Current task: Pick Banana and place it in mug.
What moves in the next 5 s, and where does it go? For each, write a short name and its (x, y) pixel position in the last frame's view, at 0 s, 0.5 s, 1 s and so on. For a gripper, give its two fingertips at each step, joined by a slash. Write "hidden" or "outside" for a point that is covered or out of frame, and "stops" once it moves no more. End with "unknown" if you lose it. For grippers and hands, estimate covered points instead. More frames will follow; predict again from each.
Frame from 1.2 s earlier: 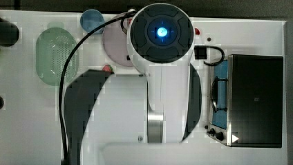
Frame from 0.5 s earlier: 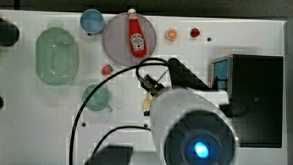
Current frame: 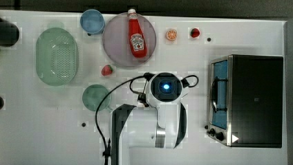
peeled yellow banana: hidden hidden hidden hidden hidden (153, 77) (123, 88) (100, 97) hidden hidden (100, 98)
gripper: (168, 106)/(146, 100) (164, 100)/(146, 105) (162, 99)/(146, 105) (159, 94)/(151, 98) (159, 103)/(150, 106) (160, 90)/(150, 95) (128, 98)/(116, 101) (98, 114)/(87, 116) (93, 104)/(82, 105) (106, 103)/(88, 104) (106, 97)/(84, 97)

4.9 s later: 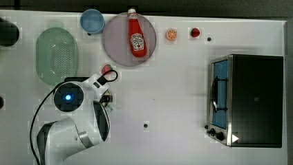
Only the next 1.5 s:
gripper: (105, 99)/(83, 100) (123, 95)/(98, 92) (176, 92)/(146, 79) (208, 117)/(186, 92)

